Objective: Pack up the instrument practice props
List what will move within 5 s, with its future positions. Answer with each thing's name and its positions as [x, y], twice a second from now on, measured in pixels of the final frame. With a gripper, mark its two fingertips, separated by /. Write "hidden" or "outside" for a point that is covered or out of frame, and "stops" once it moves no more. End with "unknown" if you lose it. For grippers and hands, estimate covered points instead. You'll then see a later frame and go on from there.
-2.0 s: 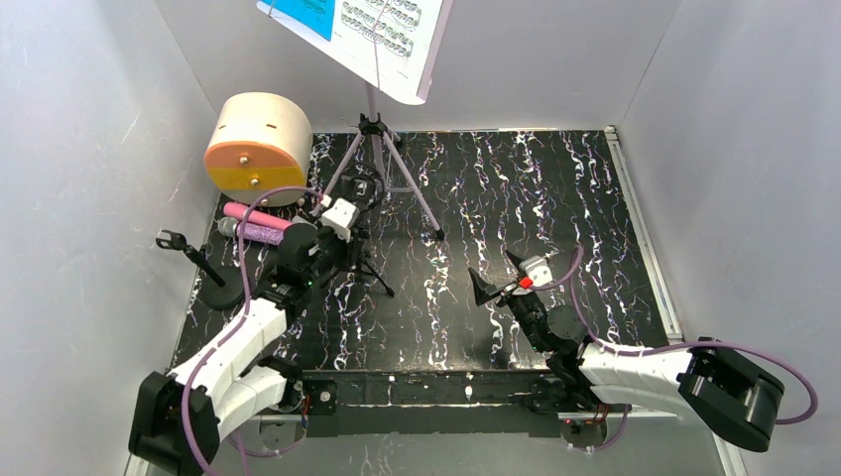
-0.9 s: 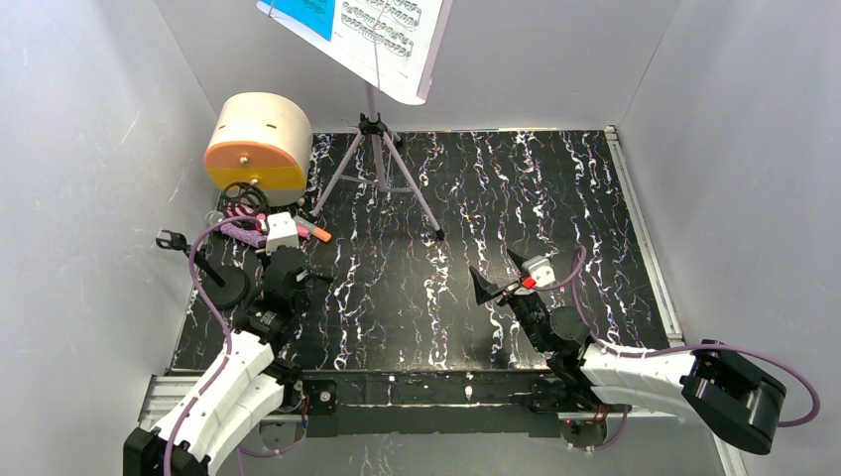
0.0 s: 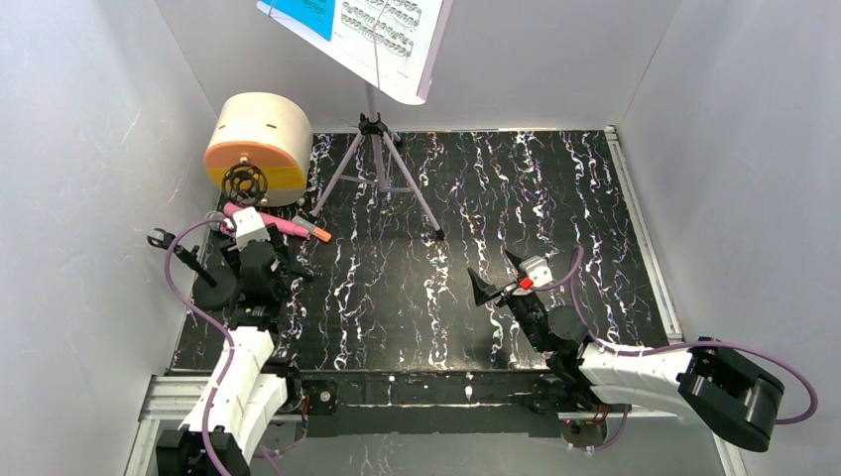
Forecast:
black tripod microphone stand with shock mount: [267, 241] [267, 241] [267, 241] [264, 243] [272, 238] [307, 233] [351, 246] [390, 245] [376, 251] stops
robot's left gripper: [243, 248]/[266, 238] [244, 255]/[270, 241] [248, 245]/[271, 232] [257, 237]/[261, 235] [265, 232]/[269, 230] [304, 227]/[309, 227] [368, 241]/[371, 244] [395, 250]/[398, 253] [389, 244]/[399, 256] stops
robot's right gripper: [469, 267]/[504, 250] [468, 269]/[503, 251] [468, 269]/[503, 250] [467, 270]/[502, 251] [458, 279]/[490, 255] [432, 310]/[451, 276] [403, 320]/[415, 284] [387, 298]/[398, 278] [399, 288]/[400, 287] stops

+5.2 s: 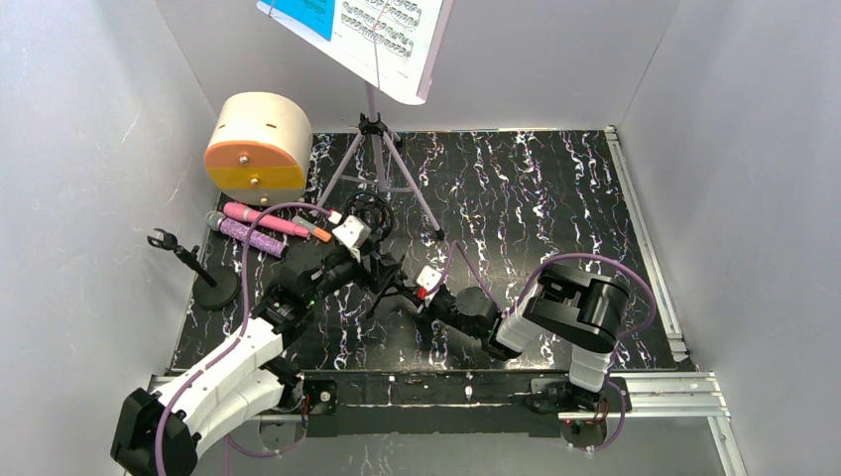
black tripod microphone stand with shock mount: [373, 254] [373, 254] [373, 254] [373, 254] [373, 252] [340, 248] [304, 251] [270, 254] [247, 250] stops
robot's left gripper: [383, 246]/[400, 261] [379, 246]/[399, 264] [372, 245]/[396, 265] [376, 251]/[395, 268] [388, 262]/[393, 266] [345, 250]/[352, 253] [302, 249]/[309, 250] [264, 251]/[271, 249] [245, 245]/[259, 239] [239, 265]/[273, 251] [259, 242]/[299, 232]
robot's right gripper: [402, 291]/[403, 290] [402, 291]/[403, 290] [402, 292]/[402, 291] [402, 292]/[402, 291] [402, 293]/[404, 290] [398, 285]/[421, 256] [414, 285]/[439, 257] [418, 281]/[445, 254] [418, 281]/[445, 254] [418, 283]/[445, 256] [420, 248]/[450, 225]

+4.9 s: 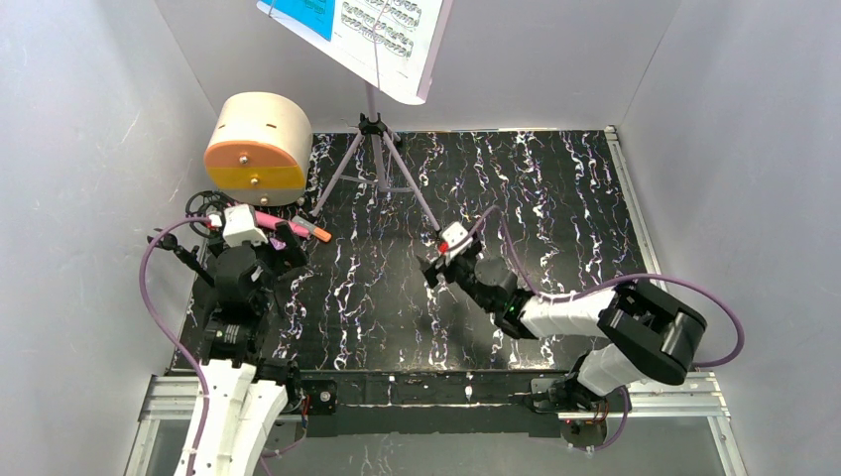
lilac music stand: [372, 105] [372, 105] [378, 105] [409, 107] [454, 112] [465, 117] [441, 122] [431, 124] stops
white sheet music page: [385, 34] [385, 34] [396, 35] [441, 41] [502, 52] [516, 62] [493, 67] [482, 70] stops
blue sheet music page: [304, 14] [304, 14] [310, 15] [341, 19] [385, 27] [390, 34] [359, 41] [346, 45] stops
robot's left gripper: [255, 245]/[295, 233] [290, 246]/[328, 247] [299, 247]/[337, 254] [303, 248]/[341, 256] [317, 244]/[352, 253] [352, 216]/[380, 227] [370, 198]/[394, 213] [360, 178]/[383, 195] [356, 146]/[375, 162] [380, 107]/[393, 113] [446, 103]/[458, 112]
robot's right gripper: [417, 256]/[447, 232] [405, 194]/[432, 177] [400, 176]/[407, 171] [434, 185]/[438, 182] [472, 211]/[476, 207] [473, 226]/[476, 222] [451, 241]/[453, 237] [449, 232]/[468, 209] [489, 199]/[522, 196] [520, 162]/[552, 155] [512, 134]/[542, 122]

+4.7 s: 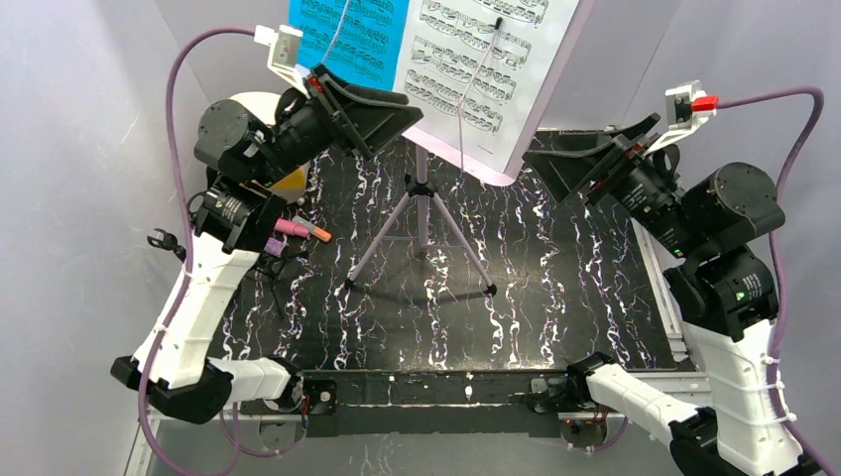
white sheet music page: [482, 72] [482, 72] [482, 72] [483, 72] [485, 74] [510, 76] [534, 80] [577, 84] [635, 99] [604, 143] [567, 189]
robot's left gripper: [409, 101]/[419, 110] [463, 104]/[475, 112] [481, 102]/[492, 109] [480, 90]/[487, 94] [481, 90]/[481, 90] [478, 89]/[478, 89] [473, 88]/[473, 88] [468, 87]/[468, 87] [463, 84]/[468, 86] [433, 88]/[463, 104] [351, 132]/[389, 154]
robot's right gripper: [522, 149]/[553, 136] [502, 120]/[533, 109] [504, 111]/[536, 99] [506, 107]/[539, 93] [508, 99]/[542, 88] [535, 104]/[555, 98] [563, 111]/[563, 111] [602, 126]/[602, 126] [636, 158]/[636, 158] [602, 190]/[602, 190] [557, 212]/[557, 212]

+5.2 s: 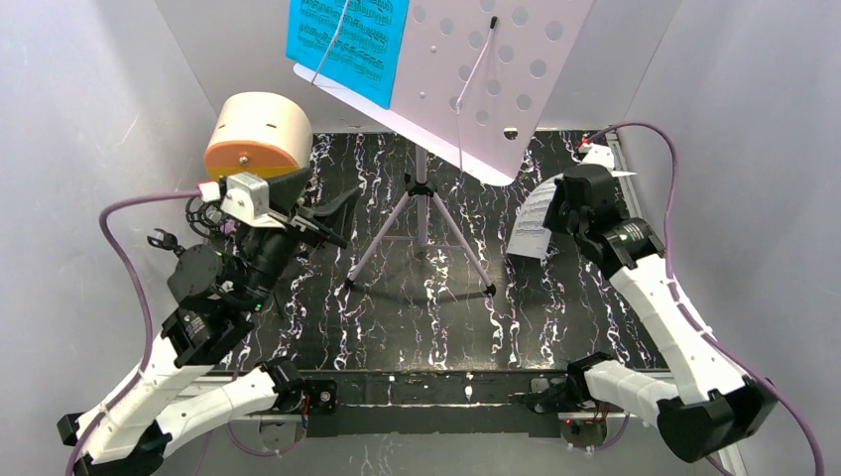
white sheet music page: [549, 212] [557, 196] [551, 147] [553, 202] [562, 203] stops
robot's left gripper: [321, 169]/[363, 186] [296, 199]/[343, 207] [276, 199]/[322, 201] [276, 198]/[322, 200] [275, 198]/[320, 199] [278, 198]/[323, 199] [299, 197]/[342, 201] [343, 205]/[380, 216] [381, 218]/[409, 236] [387, 216]/[407, 231] [399, 233]/[400, 234]
robot's right gripper: [550, 210]/[550, 210] [571, 179]/[571, 179] [572, 129]/[572, 129] [557, 228]/[557, 228] [563, 227]/[563, 227] [557, 223]/[558, 239] [540, 215]/[553, 246] [476, 248]/[503, 253] [462, 272]/[489, 262] [460, 266]/[485, 252] [466, 265]/[480, 255]

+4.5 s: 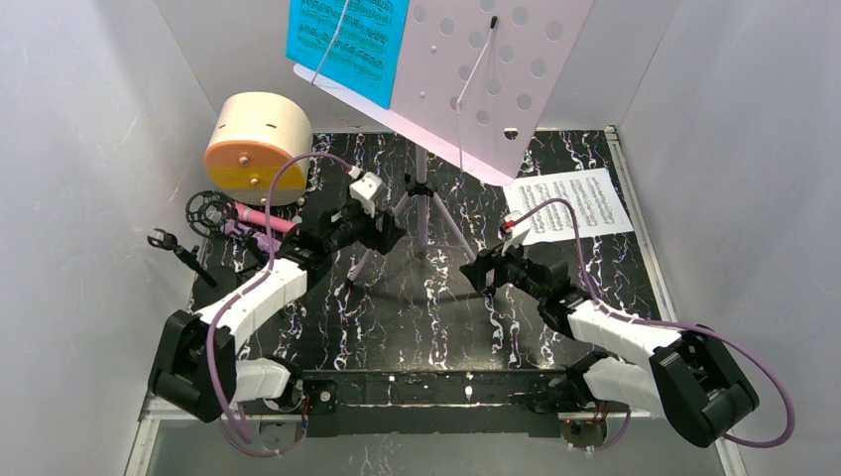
lilac music stand: [431, 124] [419, 121] [407, 118] [395, 116] [400, 116] [402, 117] [402, 117] [402, 117] [402, 117] [404, 118] [409, 122]
blue sheet music page: [346, 45] [333, 48] [320, 52] [307, 55] [320, 62] [325, 64] [326, 64] [326, 64] [326, 64] [329, 66] [336, 72]
robot's left gripper: [387, 215]/[406, 230] [398, 233]/[400, 234] [396, 235]/[398, 236] [408, 233]/[410, 234] [423, 227]/[425, 227] [429, 226]/[431, 226] [419, 231]/[444, 235] [395, 224]/[421, 225] [353, 223]/[382, 217] [315, 222]/[353, 219] [305, 224]/[345, 220]
robot's right gripper: [460, 266]/[485, 252] [468, 262]/[479, 254] [466, 232]/[470, 227] [458, 207]/[461, 202] [457, 193]/[460, 187] [456, 195]/[463, 180] [462, 204]/[480, 183] [450, 210]/[475, 197] [398, 239]/[422, 228] [412, 236]/[417, 234] [423, 242]/[429, 240]

